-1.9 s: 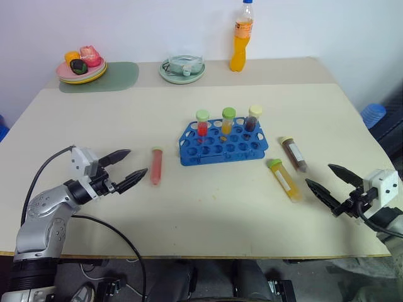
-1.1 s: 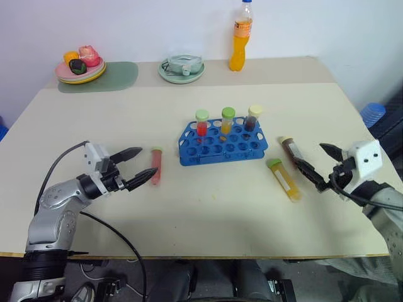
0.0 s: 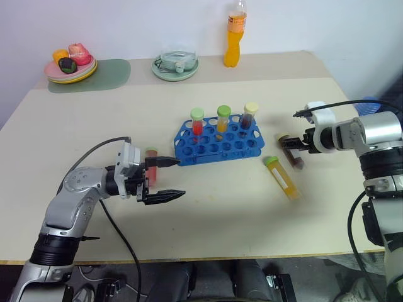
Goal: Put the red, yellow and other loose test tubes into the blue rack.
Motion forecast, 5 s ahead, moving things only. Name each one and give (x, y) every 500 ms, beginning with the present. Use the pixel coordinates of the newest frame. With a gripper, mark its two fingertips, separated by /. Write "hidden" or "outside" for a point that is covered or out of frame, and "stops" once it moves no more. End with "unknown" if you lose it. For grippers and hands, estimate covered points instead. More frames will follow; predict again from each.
brown test tube with cream cap: (290, 150) (295, 150) (280, 131) (266, 113) (251, 124) (247, 127) (249, 134) (252, 136) stops
yellow test tube with green cap: (282, 178) (281, 177) (281, 177) (280, 177) (276, 177) (274, 178) (276, 178) (279, 178) (281, 178) (270, 174) (250, 170)
right gripper: (281, 143)/(293, 143) (285, 148)/(292, 144) (271, 129)/(282, 124) (256, 109)/(272, 104) (243, 119)/(257, 114) (238, 121)/(253, 117) (239, 125)/(264, 114) (262, 154)/(286, 140) (269, 169)/(287, 160) (255, 170)/(269, 163) (236, 168)/(247, 157)

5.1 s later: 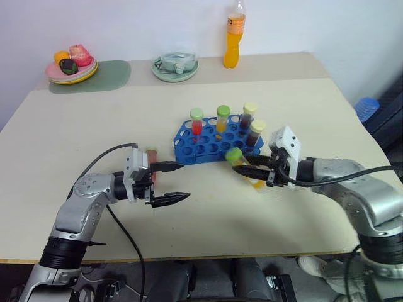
yellow test tube with green cap: (246, 169) (230, 140) (222, 129) (219, 130) (220, 133) (223, 135) (226, 138) (232, 140) stops
left gripper: (184, 165)/(191, 194) (179, 160)/(189, 186) (176, 157)/(188, 182) (176, 157)/(188, 182) (174, 157)/(186, 180) (166, 149)/(171, 169) (158, 141)/(157, 157) (152, 137)/(146, 148) (155, 144)/(150, 152) (158, 150)/(153, 155) (152, 155)/(148, 156)
right gripper: (232, 167)/(243, 156) (218, 135)/(232, 127) (211, 121)/(226, 116) (208, 121)/(222, 117) (210, 126)/(224, 121) (224, 142)/(239, 128) (238, 158)/(254, 135) (250, 172)/(266, 142) stops

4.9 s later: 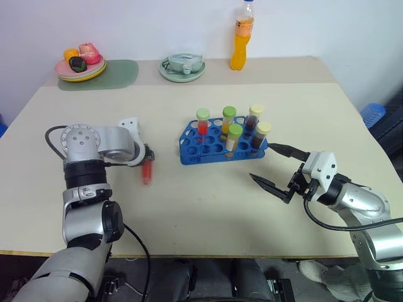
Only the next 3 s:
red test tube with light green cap: (147, 165) (138, 166) (167, 126) (198, 135) (201, 136) (203, 137) (204, 138)
left gripper: (153, 154)/(149, 156) (148, 157)/(143, 154) (165, 113)/(178, 119) (195, 121)/(208, 129) (198, 125)/(212, 133) (200, 129)/(215, 137) (198, 130)/(222, 145)
right gripper: (249, 173)/(266, 144) (246, 171)/(264, 143) (247, 174)/(264, 147) (263, 184)/(283, 159) (265, 183)/(286, 158) (267, 182)/(290, 157) (268, 180)/(291, 155)

